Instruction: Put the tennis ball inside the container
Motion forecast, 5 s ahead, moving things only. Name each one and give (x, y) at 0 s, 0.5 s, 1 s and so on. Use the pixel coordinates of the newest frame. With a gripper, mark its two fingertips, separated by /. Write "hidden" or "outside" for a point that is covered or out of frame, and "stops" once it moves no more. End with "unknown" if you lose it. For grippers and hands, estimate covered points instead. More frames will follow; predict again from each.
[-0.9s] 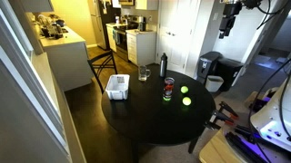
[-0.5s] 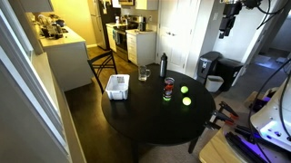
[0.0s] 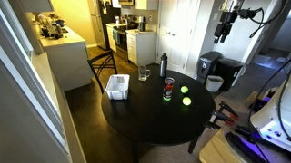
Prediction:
gripper: (222, 42)/(216, 43) (213, 54)/(206, 53) (203, 65)/(196, 63) (202, 75)/(195, 73) (197, 76)/(189, 75) (189, 78)/(182, 76) (188, 82)/(180, 80) (187, 86)/(180, 84) (188, 89)/(181, 87) (188, 90)/(181, 88) (183, 89)/(178, 88)

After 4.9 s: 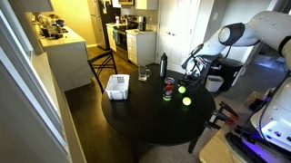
yellow-green tennis ball: (182, 90) (178, 83) (174, 77) (170, 72) (169, 72) (171, 74) (173, 76) (172, 77) (168, 93) stops
gripper: (184, 89)/(179, 88) (183, 89)/(178, 88) (179, 82)/(175, 81) (171, 72)/(167, 70) (169, 72)/(165, 70) (171, 74)/(167, 72) (173, 76)/(170, 74) (172, 76)/(169, 74) stops

